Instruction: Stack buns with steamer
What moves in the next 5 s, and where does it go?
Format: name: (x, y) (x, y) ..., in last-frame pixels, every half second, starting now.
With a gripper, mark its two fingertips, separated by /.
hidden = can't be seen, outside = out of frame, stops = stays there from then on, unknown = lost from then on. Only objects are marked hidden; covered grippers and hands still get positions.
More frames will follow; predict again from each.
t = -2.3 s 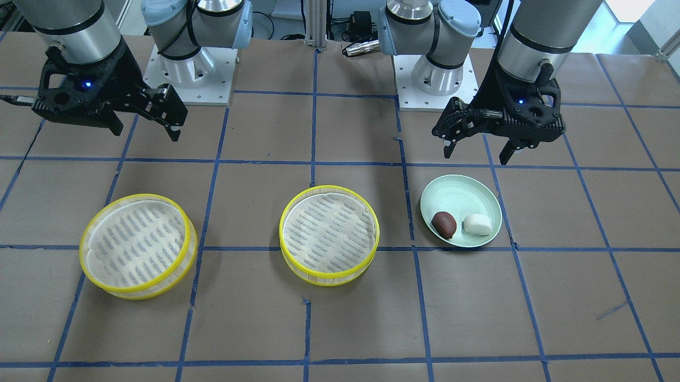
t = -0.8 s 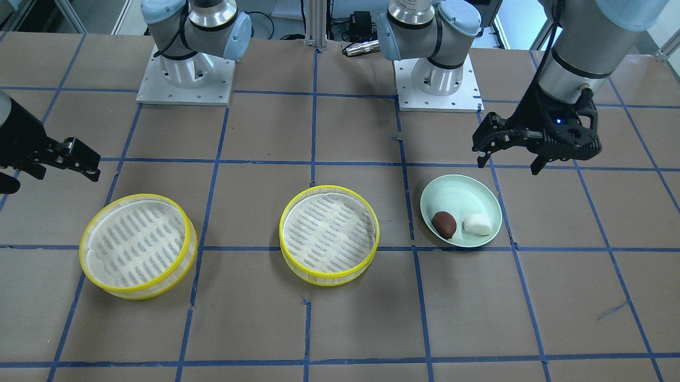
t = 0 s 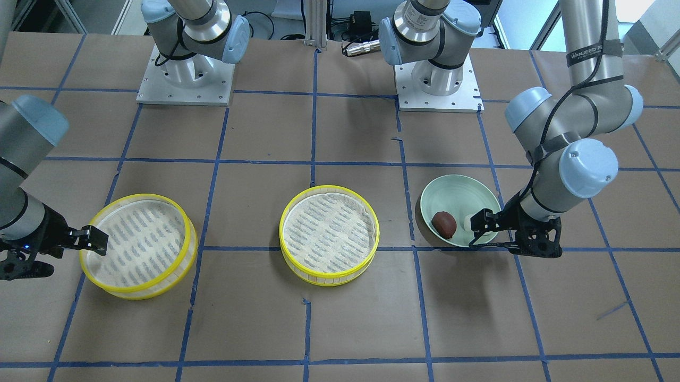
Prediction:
yellow-rimmed steamer tray: (138, 246) (138, 246) (130, 241) (116, 234) (113, 220) (115, 204) (117, 191) (124, 192) (188, 204) (253, 215) (294, 221)
white bun: hidden (478, 224) (478, 224) (478, 224) (459, 224) (430, 225) (408, 225) hidden hidden (327, 243) hidden
robot's left gripper: (516, 238)/(478, 234) (505, 231)/(469, 229) (502, 225)/(468, 226) (497, 221)/(466, 223) (483, 221)/(478, 221) (489, 212)/(485, 213) (387, 226)/(383, 227) (335, 230)/(324, 233) (387, 238)/(349, 242) (469, 235)/(431, 233) (472, 224)/(437, 224)
robot's right gripper: (104, 250)/(61, 253) (98, 247)/(71, 249) (89, 248)/(85, 248) (71, 242)/(67, 242) (50, 208)/(45, 208) (55, 191)/(51, 192) (60, 191)/(55, 191) (63, 191)/(58, 191) (110, 199)/(106, 199) (202, 218)/(198, 219) (265, 223)/(261, 223)

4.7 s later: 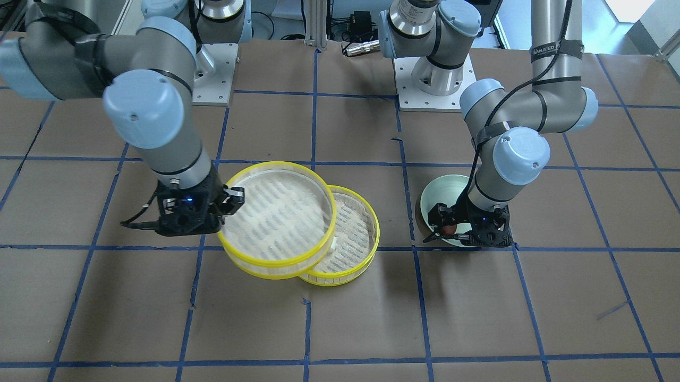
yellow-rimmed steamer tray: (277, 220) (304, 221) (330, 223) stops
brown bun: (444, 224) (446, 224) (448, 225) (454, 231) (432, 231) (406, 230) (376, 231) (349, 232) (344, 234) (340, 237) (338, 238)
robot's left gripper: (474, 229)/(437, 227) (470, 223)/(436, 224) (462, 222)/(436, 223) (455, 228)/(451, 228) (459, 226)/(455, 226) (394, 219)/(390, 219) (342, 224)/(336, 225) (355, 225)/(314, 226) (359, 223)/(316, 224) (437, 220)/(389, 217) (505, 165)/(456, 162)
robot's right gripper: (234, 219)/(230, 220) (274, 223)/(270, 224) (278, 224)/(274, 224) (282, 222)/(278, 222) (287, 220)/(270, 221) (266, 200)/(220, 200) (200, 173)/(150, 168) (191, 151)/(138, 146) stops

